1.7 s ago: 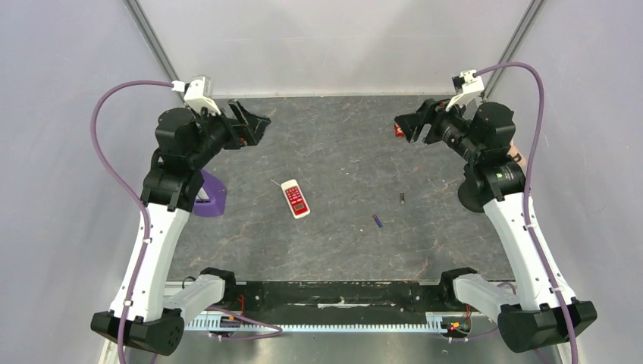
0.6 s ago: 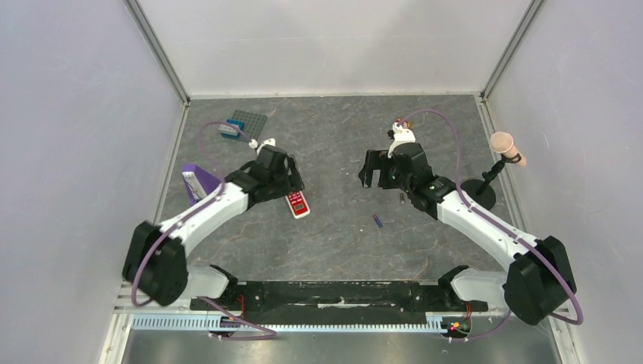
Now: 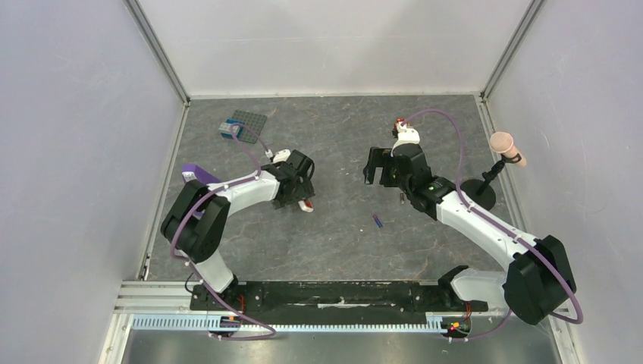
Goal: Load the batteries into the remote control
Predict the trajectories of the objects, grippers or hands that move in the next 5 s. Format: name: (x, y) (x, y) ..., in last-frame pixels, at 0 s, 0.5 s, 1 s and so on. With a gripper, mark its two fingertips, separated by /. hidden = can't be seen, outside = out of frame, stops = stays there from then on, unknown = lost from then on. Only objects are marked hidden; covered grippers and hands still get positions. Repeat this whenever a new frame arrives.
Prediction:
white and red remote control: (299, 196) (302, 193) (305, 190) (320, 172) (333, 155) (333, 150) (335, 150) (342, 143) (347, 131) (346, 125) (344, 125)
white battery cover: hidden hidden hidden hidden hidden hidden hidden (360, 145) (366, 136) stops
robot's left gripper: (284, 203)/(306, 195) (292, 199)/(303, 195) (300, 195)/(303, 194) (323, 172)/(326, 175) (327, 145)/(329, 148) (330, 141)/(332, 144) (325, 133)/(335, 149) (315, 147)/(336, 165) (321, 139)/(335, 134) (335, 130)/(343, 124) (337, 132)/(344, 124)
robot's right gripper: (365, 170)/(393, 170) (366, 171)/(394, 171) (361, 175)/(388, 174) (349, 154)/(372, 159) (345, 141)/(359, 154) (343, 146)/(349, 154) (344, 151)/(346, 154) (354, 144)/(357, 146) (358, 133)/(360, 134) stops

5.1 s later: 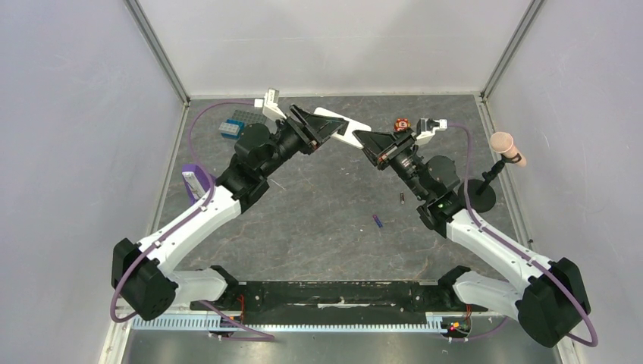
white and red remote control: (343, 128) (340, 129) (335, 132) (331, 136) (328, 140) (320, 140) (311, 141) (301, 152) (304, 161) (309, 167) (315, 172)
white battery cover: (361, 137) (359, 139) (354, 144) (349, 149) (345, 154) (336, 155) (333, 155) (344, 165) (365, 179) hidden hidden
robot's left gripper: (337, 126)/(343, 119) (343, 129)/(347, 124) (343, 132)/(345, 130) (337, 136)/(338, 134) (333, 139)/(335, 137) (324, 139)/(326, 137) (314, 141)/(317, 140) (302, 151)/(306, 150) (308, 162)/(311, 163) (319, 171)/(322, 172) (321, 174)/(323, 176)
robot's right gripper: (356, 131)/(355, 133) (353, 132)/(352, 134) (350, 136)/(350, 140) (344, 143)/(345, 146) (343, 149)/(344, 152) (335, 149)/(336, 156) (331, 154)/(332, 156) (338, 162)/(338, 162) (370, 182)/(372, 183) (377, 194)/(394, 200) (371, 207)/(386, 207)

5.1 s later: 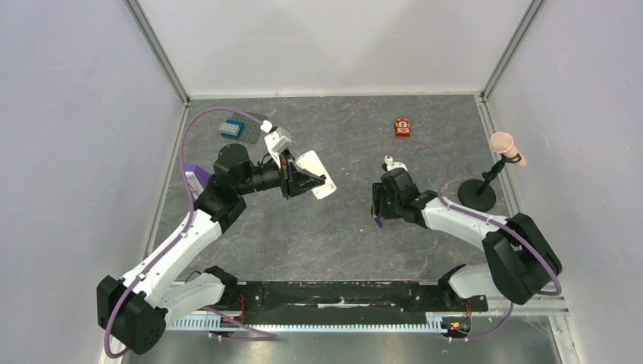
white and red remote control: (315, 174) (316, 176) (315, 175) (312, 171) (307, 161) (313, 157) (316, 157) (316, 161) (317, 164) (318, 168) (316, 169)
blue and purple battery: (378, 220) (378, 220) (377, 221) (368, 213) (347, 192) (337, 187) (332, 186) (330, 187) stops
robot's left gripper: (322, 176)/(324, 179) (322, 178)/(324, 181) (321, 176)/(323, 179) (318, 173)/(320, 175) (313, 160)/(316, 163) (319, 158)/(322, 158) (320, 159)/(322, 159) (320, 162)/(323, 162) (321, 165)/(324, 165) (321, 170)/(324, 169) (320, 171)/(323, 171)
robot's right gripper: (373, 211)/(387, 210) (373, 216)/(381, 215) (375, 220)/(381, 219) (374, 217)/(374, 217) (347, 190)/(347, 190) (336, 175)/(337, 175) (333, 182)/(333, 182) (331, 184)/(331, 185) stops

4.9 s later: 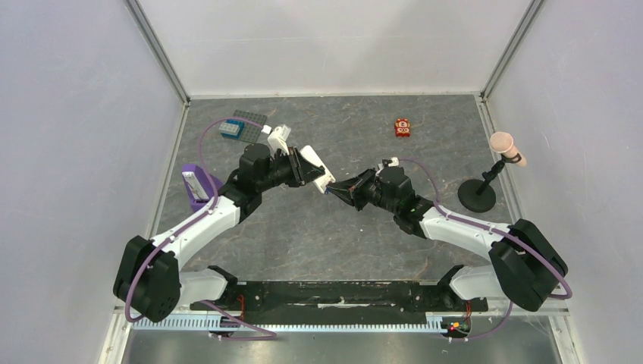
white and red remote control: (316, 169) (315, 171) (315, 178) (314, 180) (316, 181) (316, 182) (316, 183) (316, 183) (318, 181) (318, 185) (323, 187)
blue and purple battery: (328, 189) (325, 191) (323, 194) (323, 197) (323, 200) (323, 201) (323, 201) (323, 202) (325, 200) (325, 203) hidden
robot's left gripper: (320, 171)/(323, 171) (320, 173)/(322, 173) (319, 180)/(322, 180) (318, 184)/(321, 184) (319, 183)/(322, 183) (319, 184)/(322, 184) (318, 186)/(321, 186) (317, 186)/(320, 186) (320, 184)/(323, 184) (320, 189)/(323, 189) (325, 193)/(328, 192)
robot's right gripper: (329, 187)/(329, 188) (326, 190)/(326, 191) (324, 191)/(324, 194) (324, 194)/(324, 197) (322, 198)/(322, 201) (323, 200)/(324, 203) (325, 200)/(325, 203) (324, 198)/(325, 204) (325, 193)/(328, 210) (325, 186)/(333, 211) (326, 196)/(341, 206)

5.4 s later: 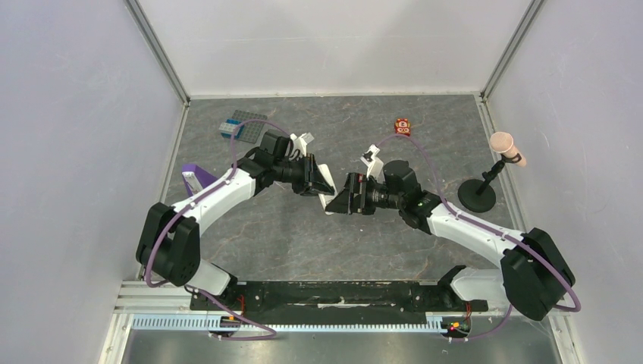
white and red remote control: (328, 188) (329, 190) (330, 191) (331, 191) (331, 191) (331, 190) (330, 189) (331, 188) (335, 183) (338, 180) (340, 180)
robot's left gripper: (330, 194)/(333, 193) (332, 195)/(335, 194) (333, 196)/(335, 194) (333, 196)/(335, 195) (333, 196)/(335, 195) (333, 195)/(335, 194) (333, 194)/(335, 193) (334, 191)/(337, 190) (339, 186)/(341, 185) (343, 184)/(344, 182) (344, 183)/(345, 182)
robot's right gripper: (327, 208)/(342, 208) (328, 209)/(342, 208) (330, 208)/(341, 209) (331, 208)/(340, 208) (332, 210)/(342, 210) (333, 208)/(340, 209) (333, 207)/(340, 208) (332, 206)/(339, 207) (335, 202)/(341, 205) (338, 201)/(343, 207) (342, 201)/(343, 212)

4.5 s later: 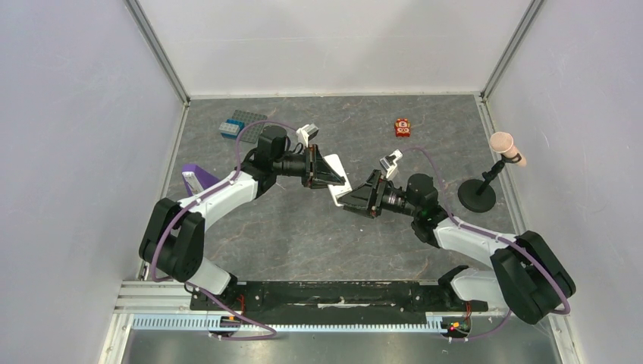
white and red remote control: (338, 180) (340, 180) (339, 181) (331, 179) (324, 177) (323, 176) (323, 175) (323, 175) (323, 176) (322, 174) (315, 173)
blue and purple battery: hidden hidden hidden (337, 199) (333, 197) (331, 196) (331, 195) (332, 195) (332, 196) (330, 193) (324, 189)
robot's left gripper: (343, 184)/(344, 182) (344, 183)/(345, 182) (343, 185)/(344, 183) (336, 184)/(338, 184) (328, 179)/(330, 180) (328, 179)/(330, 180) (329, 178)/(331, 180) (329, 179)/(331, 179) (330, 179)/(331, 180) (329, 178)/(331, 178) (317, 176)/(319, 177)
robot's right gripper: (338, 201)/(343, 207) (342, 201)/(343, 212) (341, 199)/(342, 210) (339, 192)/(343, 196) (341, 191)/(352, 191) (336, 194)/(344, 193) (334, 191)/(341, 191) (335, 189)/(338, 190) (336, 191)/(337, 191) (336, 188)/(345, 191) (377, 176)/(394, 178)

